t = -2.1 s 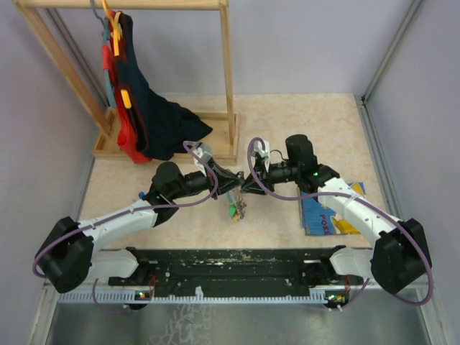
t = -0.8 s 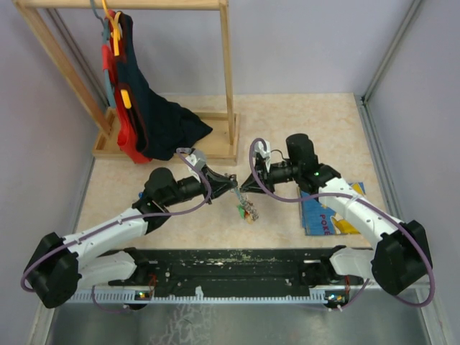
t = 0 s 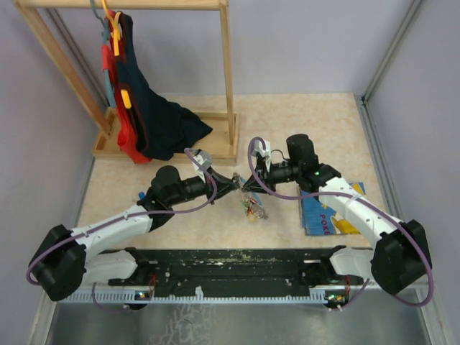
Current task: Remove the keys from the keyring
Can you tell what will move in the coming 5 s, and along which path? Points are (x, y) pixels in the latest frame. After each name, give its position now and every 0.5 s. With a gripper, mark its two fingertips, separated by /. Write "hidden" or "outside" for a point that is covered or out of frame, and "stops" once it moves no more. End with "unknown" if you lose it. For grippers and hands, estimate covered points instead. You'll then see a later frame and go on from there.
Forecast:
keyring with colorful tags and blue handle: (252, 201) (254, 202) (252, 202) (252, 201) (250, 203) (241, 203) (237, 200) (238, 197) (238, 194) (240, 198) (243, 198)

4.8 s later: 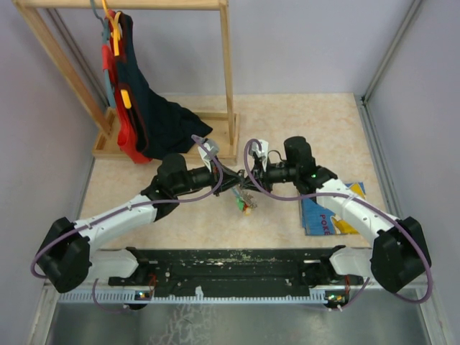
keyring with colorful tags and blue handle: (242, 198) (245, 199) (254, 205) (255, 203) (246, 200) (237, 195) (236, 199) (239, 199) (243, 201) (250, 205) (247, 203)
small black key: (241, 174) (234, 175) (234, 180) (236, 177) (235, 176) (237, 174) (239, 174) (240, 174) (236, 176) stops
robot's left gripper: (245, 179)/(245, 179) (238, 178)/(238, 178) (236, 183)/(236, 183) (239, 180)/(239, 180) (237, 179)/(237, 179) (241, 178)/(241, 178) (243, 179)/(243, 179) (245, 179)/(245, 179) (242, 179)/(242, 179) (234, 185)/(234, 185) (233, 181)/(233, 181)

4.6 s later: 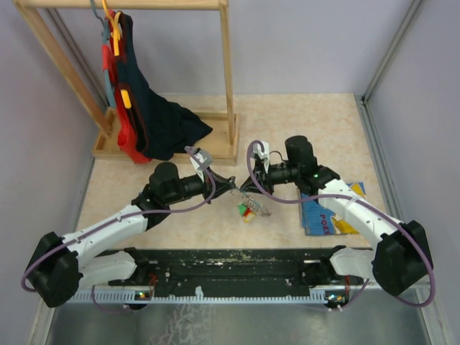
keyring with colorful tags and blue handle: (252, 206) (245, 203) (238, 200) (238, 197) (238, 193) (241, 193) (245, 197) (248, 200) (245, 200) (242, 200) (239, 198)
small black key: (232, 180) (234, 177) (235, 174) (238, 173) (240, 171) (242, 169) (240, 172) (236, 178) (238, 178) (238, 175) (236, 169)
robot's left gripper: (234, 183)/(234, 183) (234, 180)/(234, 180) (238, 178)/(238, 178) (241, 176)/(241, 176) (245, 176)/(245, 176) (247, 174)/(247, 174) (242, 179)/(242, 179) (239, 184)/(239, 184) (243, 180)/(243, 180) (242, 179)/(242, 179) (239, 173)/(239, 173)

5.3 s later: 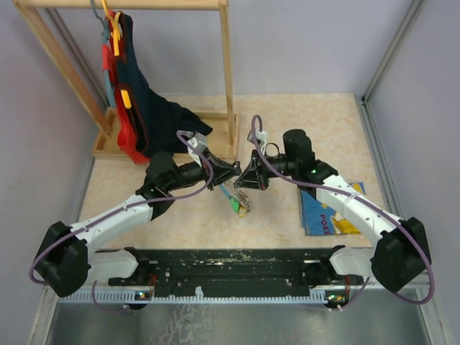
keyring with colorful tags and blue handle: (236, 198) (236, 194) (236, 192) (237, 190) (225, 194) (235, 188) (238, 189) (236, 192) (241, 195) (243, 195) (239, 191)
robot's left gripper: (241, 170)/(241, 170) (239, 165)/(239, 165) (236, 163)/(236, 163) (234, 165)/(234, 165) (232, 171)/(232, 171) (232, 170)/(232, 170) (238, 171)/(238, 171) (242, 172)/(242, 172) stops
robot's right gripper: (233, 184)/(233, 184) (232, 180)/(233, 180) (232, 179)/(232, 179) (235, 177)/(235, 176) (238, 172)/(238, 171) (237, 184)/(238, 177) (236, 192)/(236, 182) (233, 192)/(234, 183) (234, 190)/(235, 181) (235, 188)/(236, 181) (236, 186)/(237, 183)

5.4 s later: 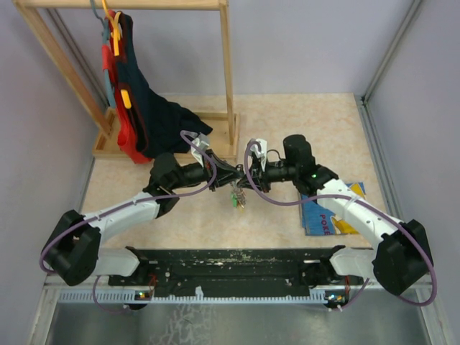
keyring with colorful tags and blue handle: (236, 189) (234, 192) (233, 193) (232, 194) (230, 196) (228, 198) (231, 196) (237, 192) (236, 196) stops
small black key: (239, 169) (234, 172) (229, 178) (225, 181) (224, 179) (224, 177) (225, 175) (229, 173) stops
robot's left gripper: (244, 173)/(244, 173) (238, 178)/(238, 178) (230, 185)/(230, 185) (231, 183)/(231, 183) (235, 192)/(235, 192) (231, 188)/(231, 188) (232, 177)/(232, 177) (235, 176)/(235, 176) stops
robot's right gripper: (237, 184)/(237, 184) (237, 185)/(237, 184) (236, 184)/(236, 184) (236, 182)/(236, 182) (236, 180)/(236, 180) (237, 192)/(238, 186) (236, 199)/(237, 185) (232, 194)/(232, 185) (232, 190)/(233, 183) stops

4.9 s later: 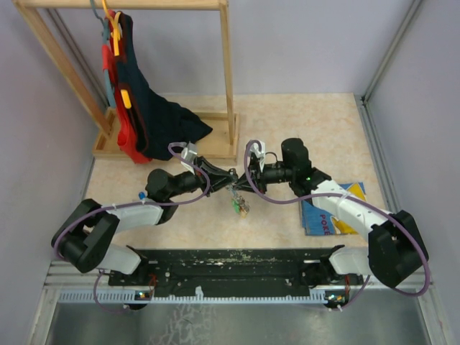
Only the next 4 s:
keyring with colorful tags and blue handle: (238, 198) (236, 197) (236, 195) (235, 193) (231, 193) (234, 190) (241, 195) stops
small black key: (232, 172) (232, 174) (229, 176) (225, 179) (224, 181) (224, 185) (207, 174) hidden hidden
robot's left gripper: (238, 177)/(238, 177) (238, 177)/(238, 177) (238, 177)/(238, 177) (230, 182)/(230, 182) (230, 185)/(230, 185) (229, 189)/(229, 189) (213, 175)/(213, 175) (166, 192)/(166, 192) (144, 202)/(154, 184)
robot's right gripper: (232, 187)/(233, 186) (232, 190)/(233, 186) (233, 188)/(233, 187) (235, 187)/(235, 186) (235, 186)/(235, 186) (236, 182)/(236, 182) (240, 184)/(240, 184) stops

